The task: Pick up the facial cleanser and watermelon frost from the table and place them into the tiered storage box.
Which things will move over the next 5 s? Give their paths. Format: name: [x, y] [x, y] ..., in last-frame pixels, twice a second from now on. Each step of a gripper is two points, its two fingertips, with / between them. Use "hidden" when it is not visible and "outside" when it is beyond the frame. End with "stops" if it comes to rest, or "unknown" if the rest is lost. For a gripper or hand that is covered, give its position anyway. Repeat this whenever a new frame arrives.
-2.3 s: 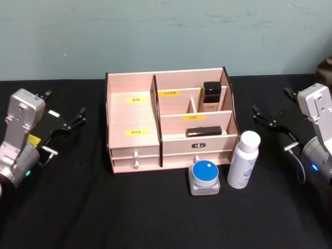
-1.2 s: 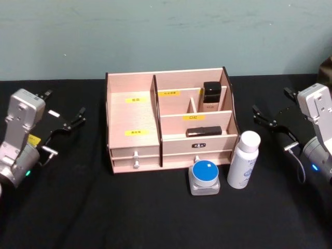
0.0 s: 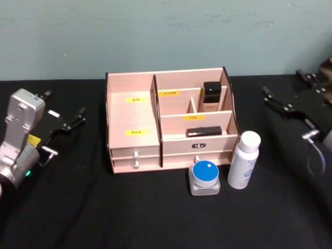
white bottle: [244, 160] [244, 160] [244, 160] [244, 160] [244, 160] [244, 160] [244, 160] [244, 159] [245, 158] [241, 154] [217, 124]
robot's right gripper: [267, 90]/[300, 73] [273, 117]/[306, 96] [265, 153]/[294, 130] [253, 170]/[281, 150] [244, 169]/[271, 150] [235, 163]/[261, 145] [231, 156]/[257, 139] [232, 155]/[255, 140] [236, 153]/[251, 142] [231, 148]/[246, 138] [206, 118]/[221, 106]

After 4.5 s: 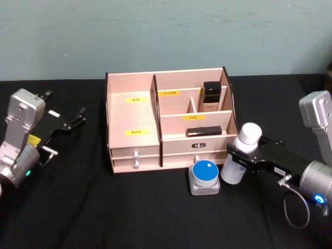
white bottle: [241, 154] [217, 124] [202, 99] [188, 79] [183, 77] [182, 79] [181, 88] [179, 96] [179, 98] stops
robot's right gripper: [231, 148]/[246, 138] [206, 118]/[221, 106] [182, 86]/[198, 74] [177, 73]/[192, 62] [171, 72]/[186, 61] [172, 74]/[187, 64] [170, 84]/[184, 74] [169, 92]/[183, 82] [169, 94]/[183, 84] [166, 94]/[189, 77] [176, 91]/[201, 74]

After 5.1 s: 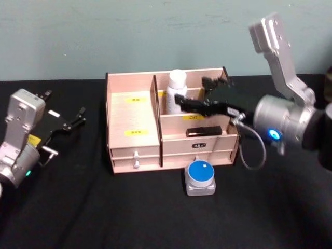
robot's right gripper: [179, 101]/[205, 84] [191, 155]/[219, 136] [199, 186]/[227, 167] [197, 193]/[225, 174] [193, 189]/[220, 171] [191, 186]/[219, 168] [190, 183]/[218, 166] [187, 181]/[215, 164] [187, 180]/[215, 164] [190, 178]/[210, 166] [190, 178]/[210, 166]

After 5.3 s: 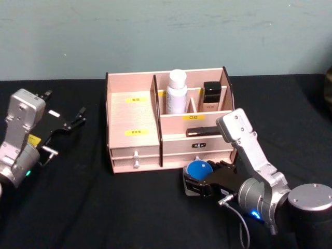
clear jar with blue lid: [198, 178] [185, 168] [157, 140] [142, 120] [139, 112] [138, 110] [137, 112] [137, 114] stops
robot's right gripper: [189, 178]/[209, 166] [175, 168]/[196, 153] [147, 142]/[168, 124] [131, 119]/[152, 103] [129, 111]/[149, 96] [128, 109]/[148, 94] [127, 112]/[147, 98] [125, 114]/[149, 96] [124, 101]/[152, 80] [173, 67]/[209, 48] [233, 73]/[271, 60]

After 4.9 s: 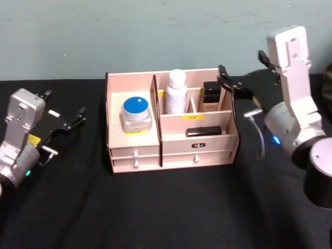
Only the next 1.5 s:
robot's right gripper: [224, 70]/[261, 56] [246, 88]/[283, 78] stops

